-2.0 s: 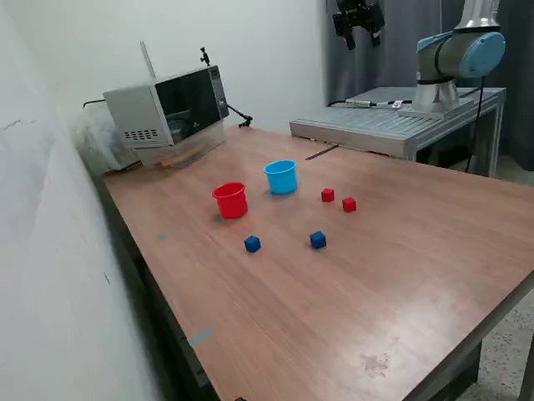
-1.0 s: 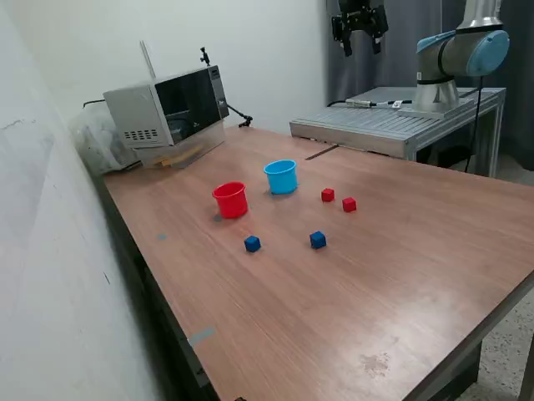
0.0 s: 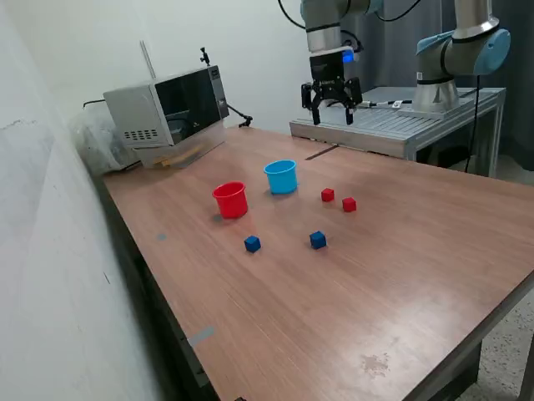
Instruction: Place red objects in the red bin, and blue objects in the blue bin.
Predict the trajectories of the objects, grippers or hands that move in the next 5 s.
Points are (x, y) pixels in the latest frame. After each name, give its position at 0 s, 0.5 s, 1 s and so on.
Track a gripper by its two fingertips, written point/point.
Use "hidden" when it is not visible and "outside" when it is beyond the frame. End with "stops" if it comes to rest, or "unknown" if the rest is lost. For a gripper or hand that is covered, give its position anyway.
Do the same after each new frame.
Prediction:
red cube: (328, 195) (328, 195) (328, 195) (325, 193) (319, 190) (314, 188) (275, 159) (231, 151) (223, 167) (223, 177) hidden
gripper: (319, 125)/(350, 124) (319, 159)/(348, 159) (315, 179)/(343, 181) (317, 191)/(345, 193) (324, 195)/(334, 196) (320, 193)/(320, 193) (279, 160)/(279, 160) (230, 149)/(230, 149) (222, 172)/(222, 172) (224, 181)/(224, 181) (226, 180)/(226, 180)

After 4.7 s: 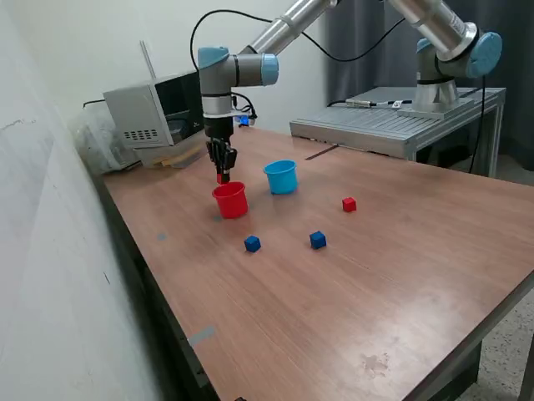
red cube: (349, 205) (349, 205) (349, 205) (349, 205) (349, 205) (349, 205) (349, 205) (349, 204) (332, 188) (282, 153) (238, 147)
gripper: (224, 180)/(224, 180) (219, 169)/(234, 178) (259, 148)/(277, 154) (309, 148)/(327, 155) (344, 168)/(367, 172) (345, 193)/(365, 201) (342, 197)/(360, 206) (350, 205)/(350, 205) (338, 191)/(338, 191) (283, 150)/(283, 150) (230, 144)/(230, 144)

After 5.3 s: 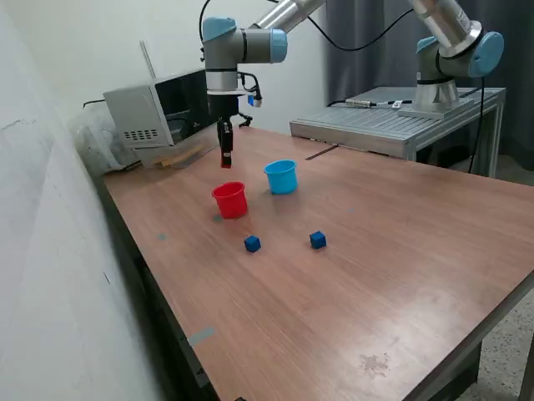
red cube: (226, 162) (227, 177) (227, 191) hidden hidden hidden hidden hidden hidden hidden hidden
blue cube: (318, 240) (318, 240) (318, 240) (318, 240) (318, 240) (318, 240) (318, 240) (317, 238) (315, 235) (300, 214) (267, 167)
gripper: (227, 163)/(227, 163) (227, 184)/(227, 184) (225, 184)/(225, 184) (225, 164)/(230, 173) (263, 165)/(276, 175) (300, 186)/(321, 198) (307, 223)/(328, 238) (307, 232)/(328, 249) (318, 246)/(318, 246) (307, 225)/(307, 225) (262, 164)/(262, 164)

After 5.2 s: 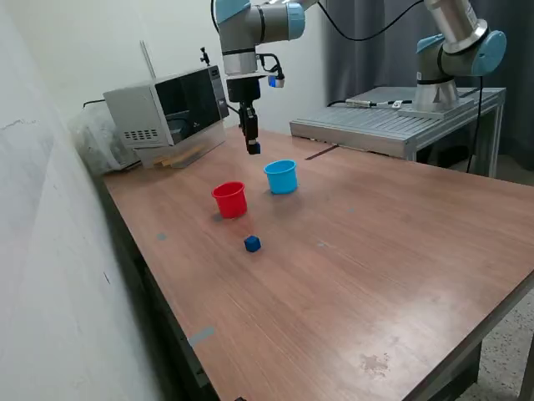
blue cube: (254, 148) (266, 151) (279, 156) hidden hidden hidden hidden hidden hidden hidden hidden
gripper: (253, 153)/(253, 153) (264, 155)/(264, 155) (281, 161)/(281, 161) (280, 160)/(280, 160) (275, 151)/(280, 160) (263, 151)/(277, 157) (246, 190)/(269, 193) (243, 225)/(267, 231) (242, 232)/(266, 239) (244, 238)/(267, 245) (254, 246)/(254, 246)

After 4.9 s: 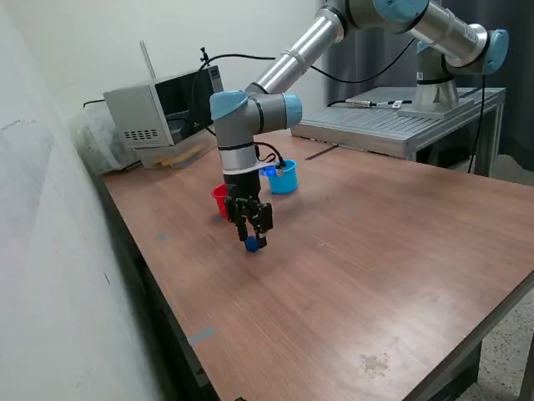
blue cube: (252, 244) (245, 234) (245, 209) (257, 186) (269, 163) (277, 150) (279, 154) hidden hidden hidden hidden
gripper: (249, 243)/(259, 246) (248, 242)/(248, 242) (244, 193)/(244, 193) (258, 148)/(258, 148) (267, 144)/(267, 144) (278, 151)/(278, 151) (278, 155)/(278, 155) (270, 150)/(283, 156) (286, 127)/(302, 132) (338, 85)/(362, 86) (383, 56)/(411, 54)

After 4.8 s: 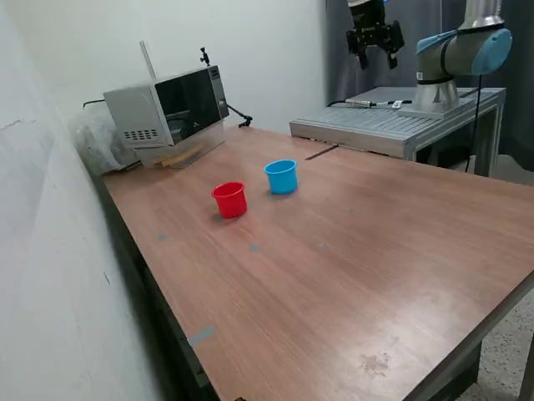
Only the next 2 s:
gripper: (368, 68)/(394, 67) (394, 40)/(422, 37) (394, 35)/(422, 31) stops

